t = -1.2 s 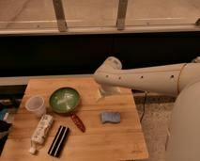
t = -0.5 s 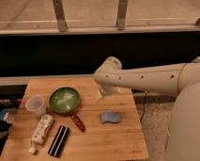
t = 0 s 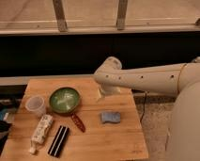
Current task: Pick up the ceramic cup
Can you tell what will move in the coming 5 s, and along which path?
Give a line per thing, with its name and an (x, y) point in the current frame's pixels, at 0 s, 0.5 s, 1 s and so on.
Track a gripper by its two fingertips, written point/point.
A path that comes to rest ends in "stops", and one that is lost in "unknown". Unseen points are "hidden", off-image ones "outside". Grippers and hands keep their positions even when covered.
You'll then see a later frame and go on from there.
robot's right gripper: (97, 101)/(117, 93) (97, 101)/(117, 93) (96, 100)/(116, 92) (81, 96)/(99, 85) (58, 94)/(75, 80) (45, 94)/(62, 77) (45, 94)/(62, 77) (33, 92)/(50, 75) (27, 96)/(43, 81) (28, 96)/(44, 81) (32, 100)/(48, 85)

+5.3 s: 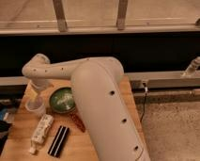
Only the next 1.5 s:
robot's right gripper: (33, 102)/(49, 87) (36, 105)/(47, 96) (40, 100)/(42, 98) (39, 96)/(42, 94)

